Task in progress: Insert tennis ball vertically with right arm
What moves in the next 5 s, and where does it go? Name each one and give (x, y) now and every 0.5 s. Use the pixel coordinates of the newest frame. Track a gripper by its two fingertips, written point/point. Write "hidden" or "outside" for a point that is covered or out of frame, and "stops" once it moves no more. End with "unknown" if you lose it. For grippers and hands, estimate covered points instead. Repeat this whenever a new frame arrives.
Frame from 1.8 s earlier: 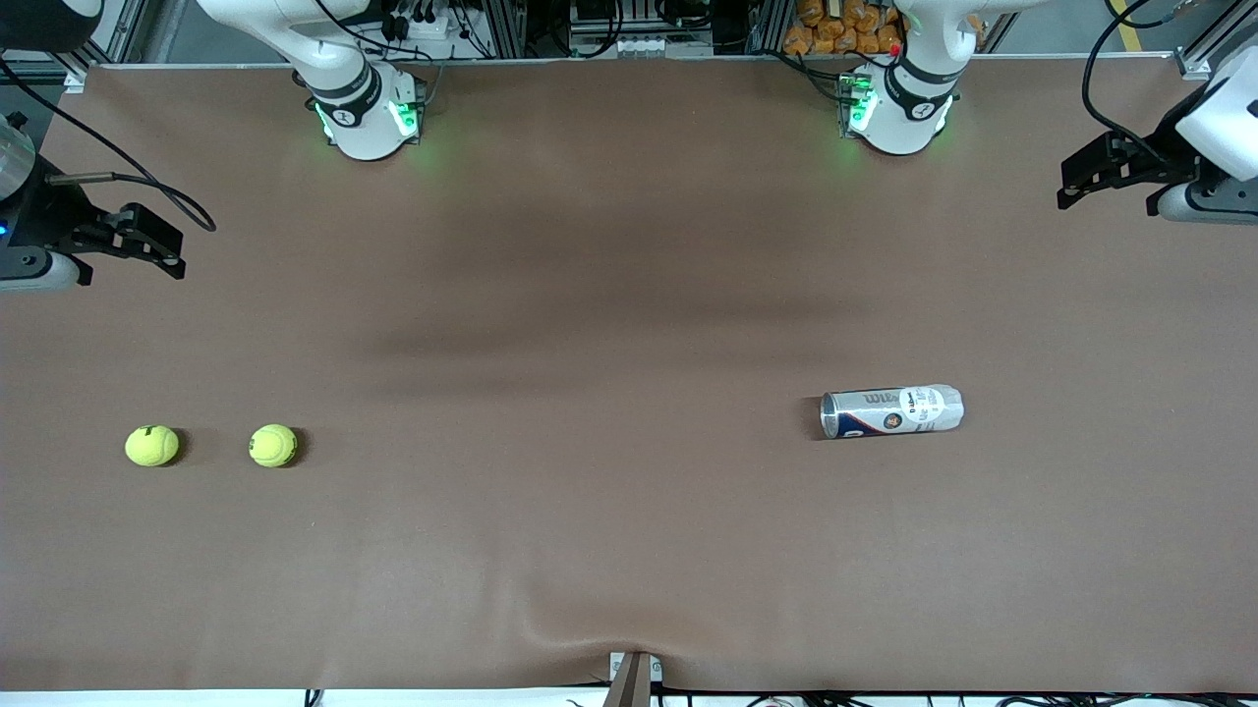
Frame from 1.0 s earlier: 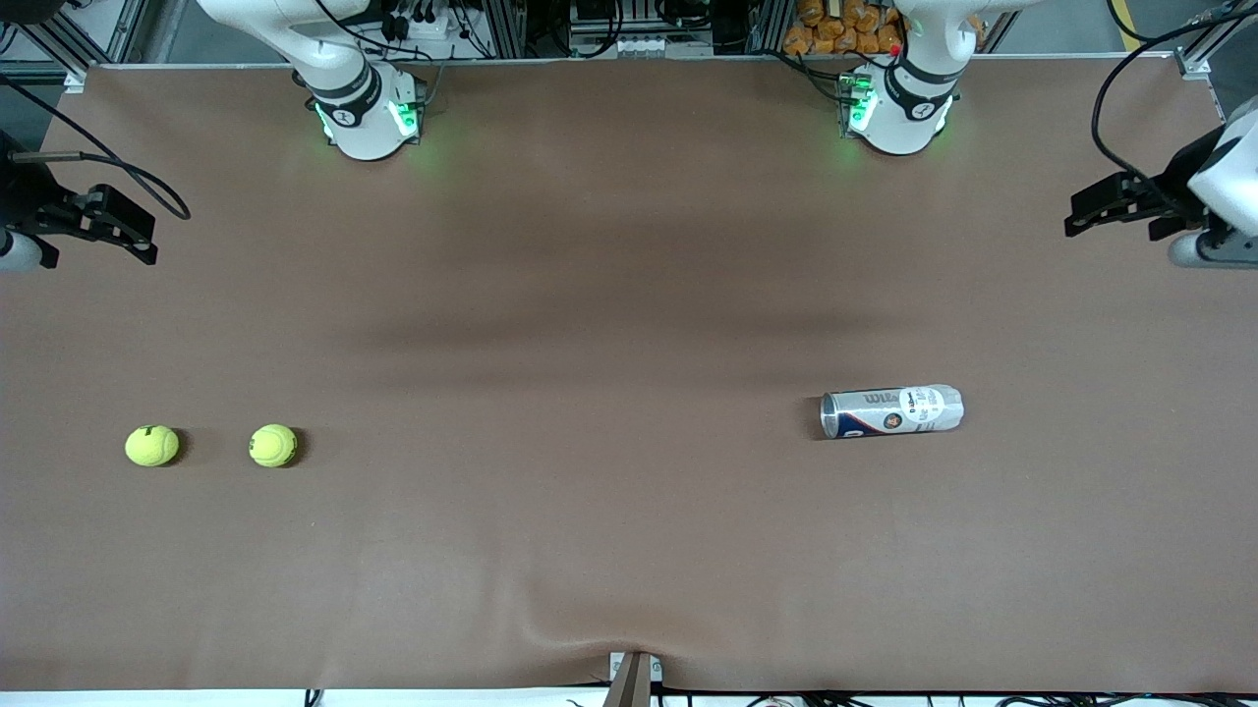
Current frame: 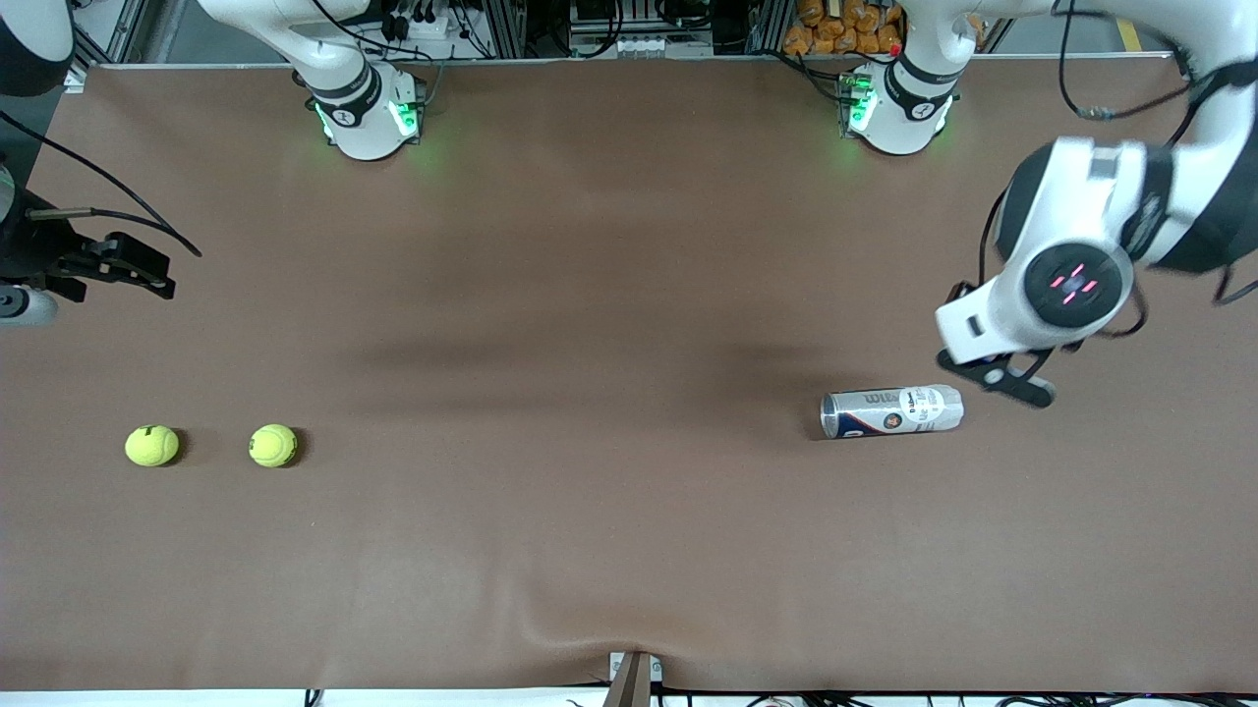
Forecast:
tennis ball can: (892, 412) (892, 412) (892, 412) (892, 412) (892, 412) (892, 417) (891, 423) (870, 431) (829, 429) (771, 429) (685, 438)
yellow tennis ball: (273, 446) (273, 446) (273, 446) (273, 446) (273, 446) (273, 446) (273, 446) (273, 446) (260, 445) (223, 432) (166, 398)
robot's left gripper: (972, 309)/(1041, 335) (948, 360)/(990, 405) (930, 379)/(958, 427) (921, 389)/(946, 437) (916, 395)/(940, 443) (918, 398)/(940, 443) (921, 407)/(937, 439) (909, 415)/(923, 444) (866, 415)/(879, 444) (791, 408)/(807, 437) (701, 430)/(724, 456)
robot's right gripper: (87, 294)/(169, 291) (67, 296)/(147, 297) (105, 365)/(175, 369) (153, 420)/(215, 425) (216, 435)/(272, 437) (236, 437)/(289, 434) (233, 446)/(287, 442) (241, 447)/(289, 443) (250, 449)/(286, 446) (197, 438)/(238, 435) (137, 393)/(183, 392)

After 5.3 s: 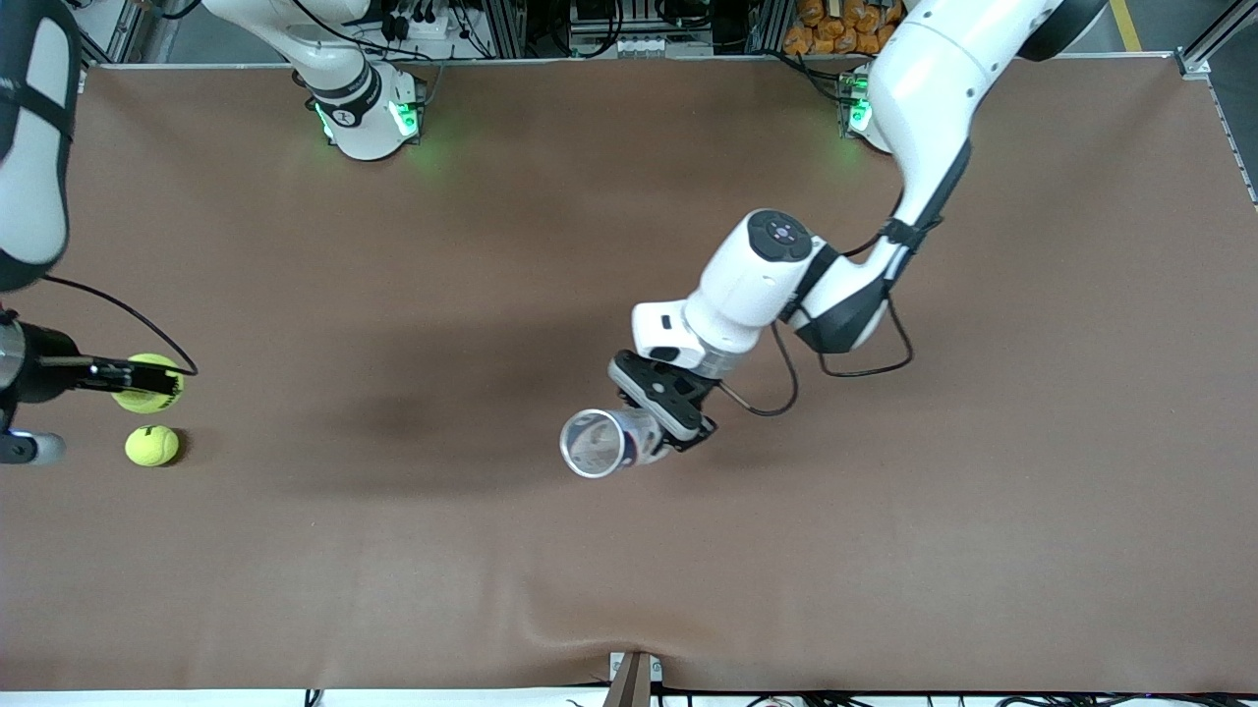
tennis ball can: (621, 436) (595, 422) (569, 408) stops
yellow tennis ball: (147, 383) (161, 381) (175, 378) (259, 369) (370, 361) (473, 355) (516, 359) (538, 366) (546, 375) (549, 386) (553, 396)
robot's left gripper: (622, 426)/(648, 450) (556, 414)/(582, 435) stops
robot's right gripper: (119, 381)/(167, 384) (113, 375)/(161, 378) (127, 375)/(173, 379) (234, 365)/(275, 379) (366, 355)/(404, 378) (471, 341)/(505, 369) (507, 346)/(534, 380) (525, 347)/(549, 381) (533, 359)/(557, 392) (534, 361)/(557, 394) (532, 349)/(567, 399)

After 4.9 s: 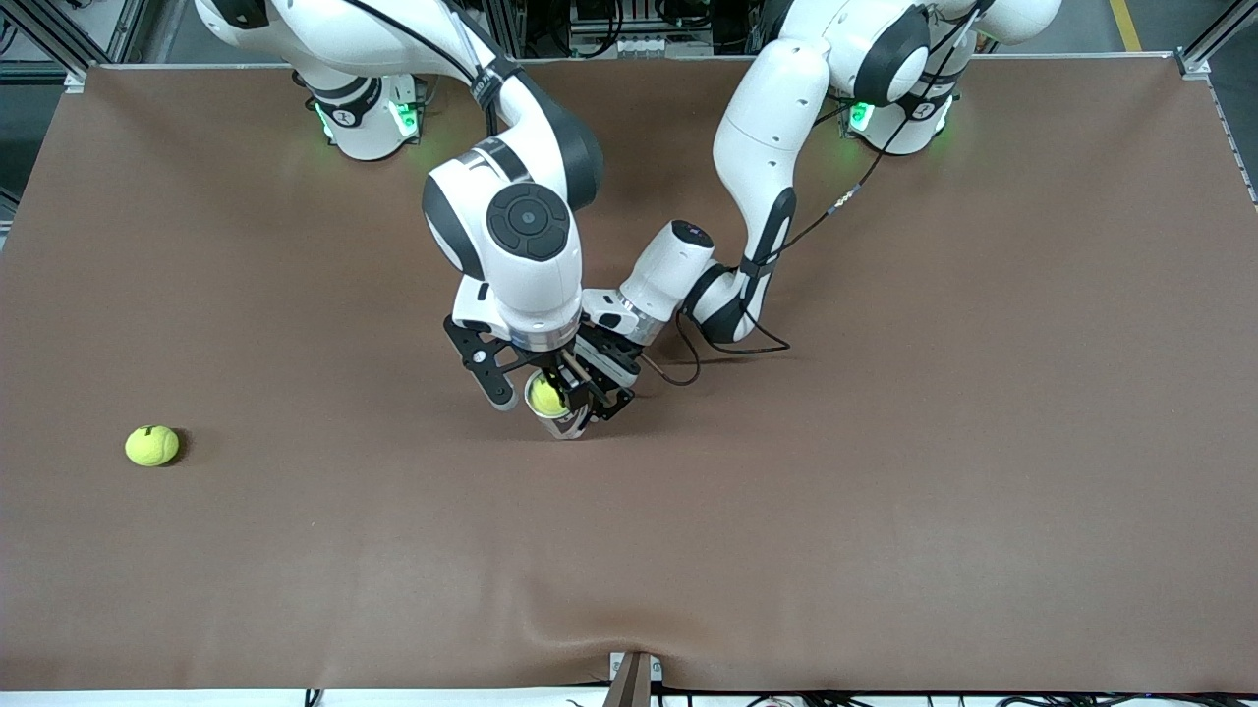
robot's right gripper: (530, 350)/(565, 400) (510, 349)/(552, 394) (357, 360)/(414, 398) (181, 391)/(249, 410) (67, 413)/(138, 418) (39, 433)/(110, 428) (46, 441)/(112, 433) (102, 439)/(159, 435) (111, 443)/(167, 437) (131, 445)/(173, 441) (145, 455)/(183, 451)

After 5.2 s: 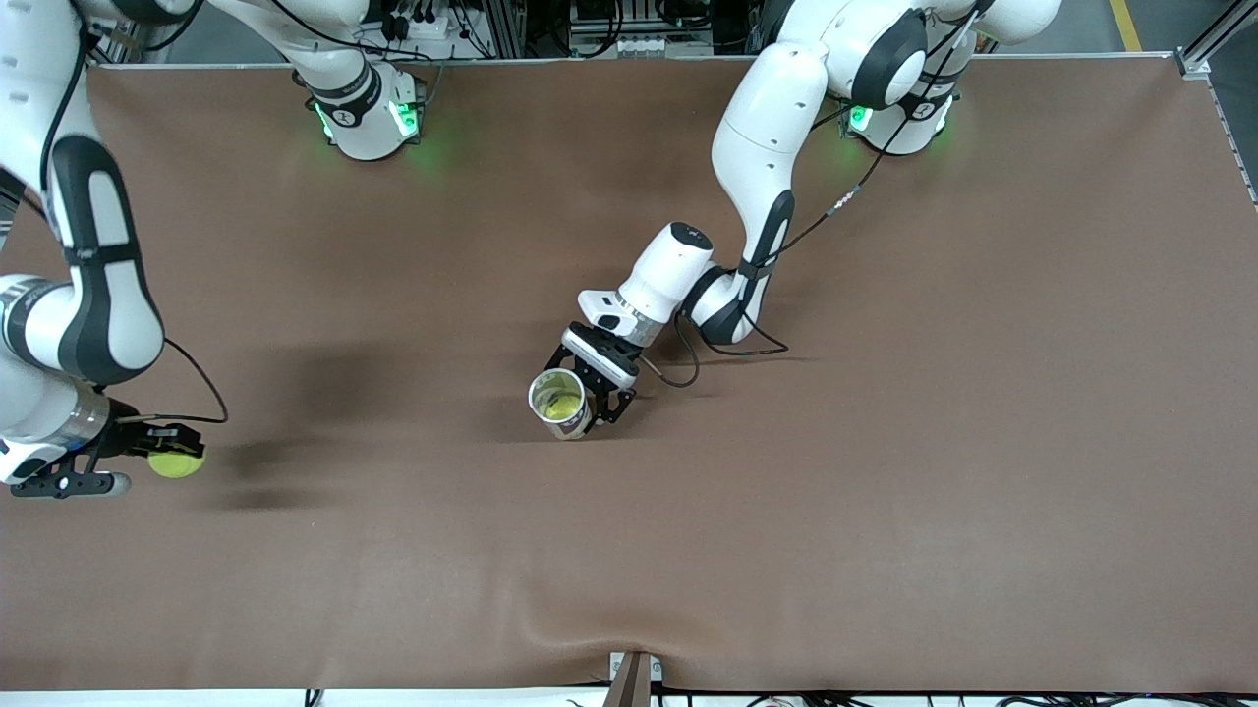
yellow tennis ball: (175, 454) (275, 420) (403, 385) (510, 362) (552, 373) (549, 390) (551, 397) stops
robot's right gripper: (159, 452)/(199, 451) (251, 414)/(290, 422) (393, 373)/(431, 390) (502, 335)/(538, 358) (545, 360)/(579, 386) (534, 377)/(567, 403) (529, 373)/(571, 407) (525, 370)/(573, 408) (428, 360)/(480, 401) (240, 350)/(301, 389) (102, 364)/(167, 394)

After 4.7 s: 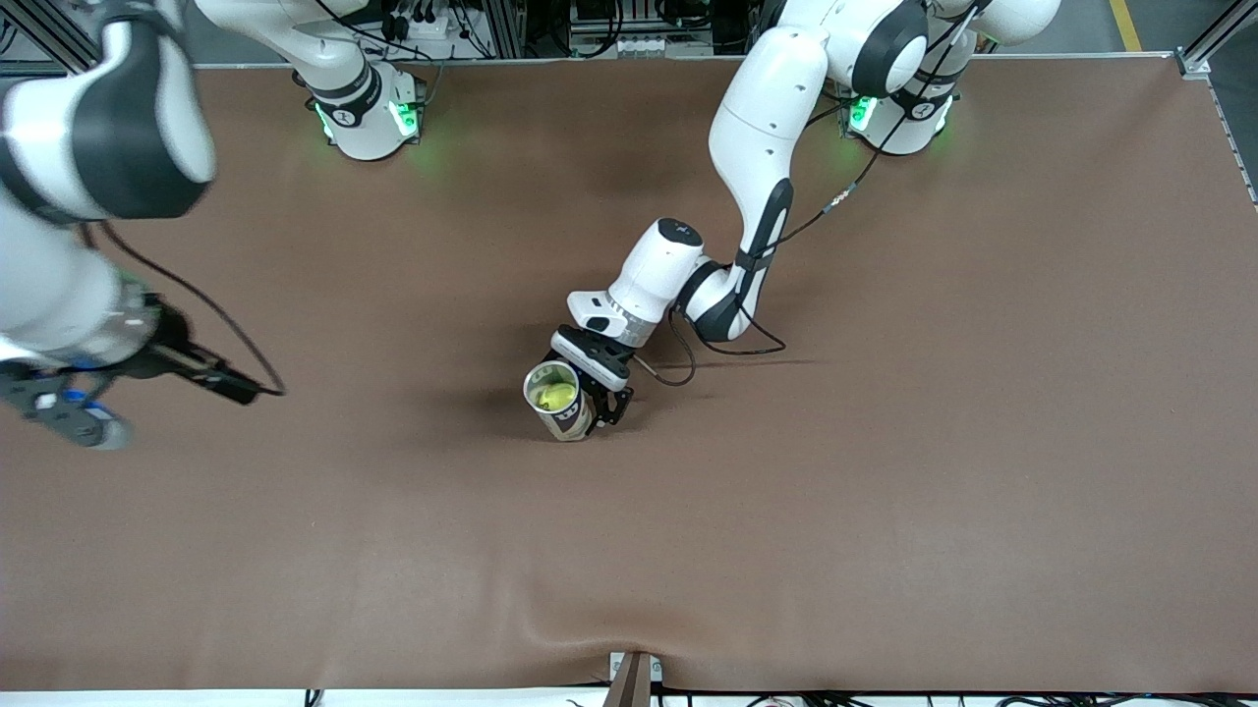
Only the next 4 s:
robot's left gripper: (542, 401)/(585, 433) (543, 400)/(587, 430) (550, 390)/(596, 419) (573, 357)/(621, 385) (628, 328)/(676, 360) (808, 357)/(876, 382) (993, 362)/(1069, 369) (1080, 325)/(1156, 324) (1117, 263)/(1198, 261)
robot's right gripper: (192, 355)/(255, 392) (78, 364)/(142, 392) (74, 365)/(139, 391) (75, 365)/(140, 391) (78, 366)/(144, 391) (71, 342)/(141, 359) (85, 293)/(156, 301) (78, 249)/(151, 255) (71, 194)/(149, 197)

